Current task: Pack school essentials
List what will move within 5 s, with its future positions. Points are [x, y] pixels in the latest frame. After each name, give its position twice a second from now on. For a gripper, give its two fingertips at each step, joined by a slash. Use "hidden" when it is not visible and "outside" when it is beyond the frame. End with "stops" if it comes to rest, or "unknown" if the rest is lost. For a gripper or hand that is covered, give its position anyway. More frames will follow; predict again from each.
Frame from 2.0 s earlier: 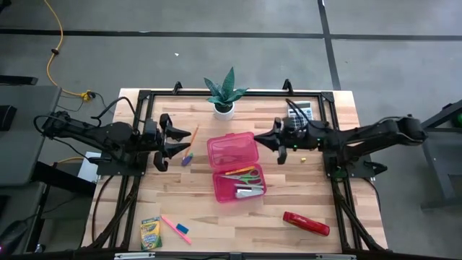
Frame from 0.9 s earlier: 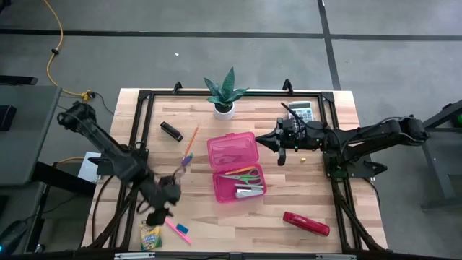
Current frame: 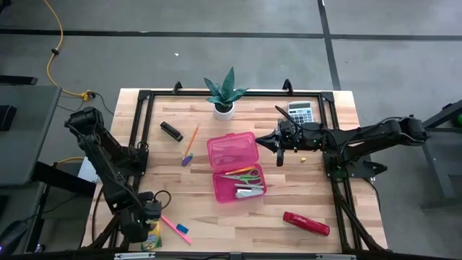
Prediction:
yellow crayon box: [151, 233] [151, 233] [150, 235] [156, 218] [162, 202] [164, 194] [164, 193] [165, 194] [165, 194] [166, 196] [177, 192]
robot's left gripper: [152, 220]/[151, 230] [152, 219]/[151, 228] [151, 223]/[150, 225] [147, 218]/[147, 218] [160, 189]/[160, 189] [161, 177]/[161, 182] [166, 183]/[162, 193] [170, 185]/[166, 195] [170, 186]/[165, 195] [167, 190]/[167, 191] [174, 189]/[174, 189]

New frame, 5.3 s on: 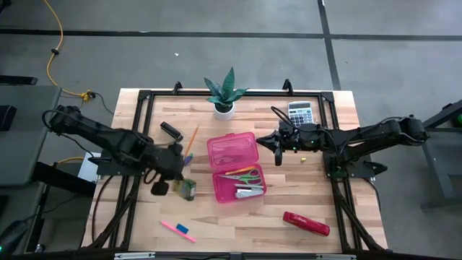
yellow crayon box: [184, 188] [207, 185] [226, 183] [225, 185] [226, 186] [229, 186] [230, 186] [230, 186] [228, 187] [224, 187] [222, 188]
robot's left gripper: [183, 179]/[183, 179] [211, 165]/[211, 165] [228, 178]/[228, 178] [225, 183]/[225, 183] [225, 186]/[225, 186] [226, 185]/[224, 186] [226, 176]/[222, 181] [222, 157]/[222, 157] [208, 139]/[208, 139] stops
robot's right gripper: [256, 141]/[256, 141] [256, 140]/[256, 140] [256, 136]/[256, 136] [256, 136]/[256, 136] [256, 136]/[256, 136] [256, 136]/[256, 136] [256, 140]/[256, 140] [253, 168]/[253, 168] [240, 188]/[240, 188] [233, 191]/[233, 191] [247, 167]/[247, 167]

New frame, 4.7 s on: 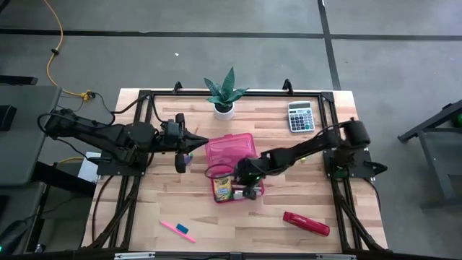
orange pencil: [191, 142] [191, 142] [191, 142] [191, 142] [191, 142] [191, 142] [191, 142] [191, 142] [191, 138] [193, 127] [198, 126]
robot's left gripper: [208, 141]/[208, 141] [203, 139]/[203, 139] [200, 144]/[200, 144] [201, 143]/[201, 143] [202, 127]/[205, 134] [193, 133]/[200, 140] [189, 140]/[195, 144] [186, 144]/[192, 147] [191, 146]/[191, 146] [189, 135]/[189, 135] [195, 119]/[195, 119]
robot's right gripper: [240, 184]/[240, 184] [248, 151]/[248, 151] [263, 141]/[263, 141] stops

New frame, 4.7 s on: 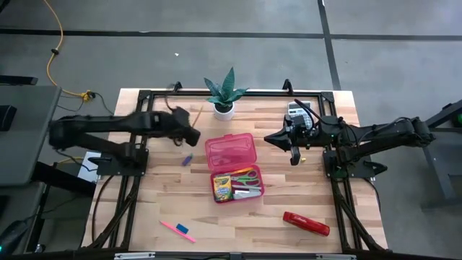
orange pencil: [195, 121] [200, 129] [202, 134] [214, 142] [226, 147] [231, 148] [236, 149] [239, 162] [237, 170] stops
robot's left gripper: [191, 129]/[191, 129] [197, 125]/[197, 125] [203, 140]/[203, 140] [211, 146]/[211, 146] [228, 152]/[228, 152] [228, 152]/[228, 152] [215, 146]/[215, 151] [195, 131]/[196, 138] stops
robot's right gripper: [264, 139]/[264, 139] [264, 136]/[264, 136] [264, 136]/[264, 136] [251, 142]/[252, 139] [227, 149]/[228, 140] [226, 145]/[226, 145] [239, 143]/[239, 143] [238, 159]/[238, 159] [239, 165]/[239, 165] stops

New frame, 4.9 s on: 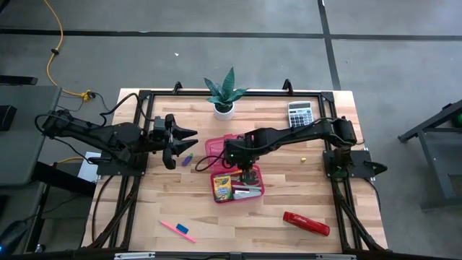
pink pen: [178, 231] [178, 231] [178, 231] [178, 231] [178, 231] [178, 231] [178, 231] [179, 230] [179, 228] [181, 219] [201, 156]
robot's left gripper: [198, 133]/[198, 140] [198, 133]/[198, 140] [197, 134]/[198, 142] [198, 134]/[198, 142] [197, 134]/[198, 142] [193, 178]/[191, 185] [164, 224]/[161, 230] [167, 221]/[164, 227] [163, 225]/[163, 225] [172, 219]/[172, 219] [201, 152]/[201, 152]
robot's right gripper: [240, 166]/[240, 165] [242, 170]/[241, 163] [258, 165]/[258, 157] [260, 153]/[260, 146] [260, 152]/[260, 145] [260, 152]/[260, 145] [260, 152]/[260, 144] stops

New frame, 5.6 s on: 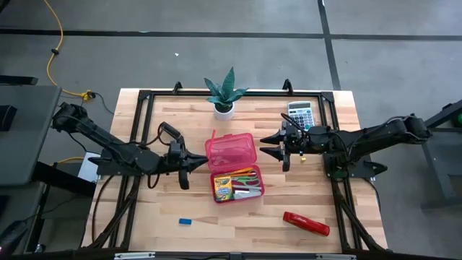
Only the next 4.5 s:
pink pen: [211, 148] [221, 159] [231, 169] [234, 172] stops
robot's left gripper: [208, 159]/[208, 159] [215, 163]/[215, 163] [222, 171]/[222, 171] [221, 177]/[221, 177] [221, 177]/[221, 177] [217, 154]/[218, 161] [196, 145]/[196, 152] [195, 146]/[195, 153] [195, 143]/[196, 151] [182, 156]/[187, 161]

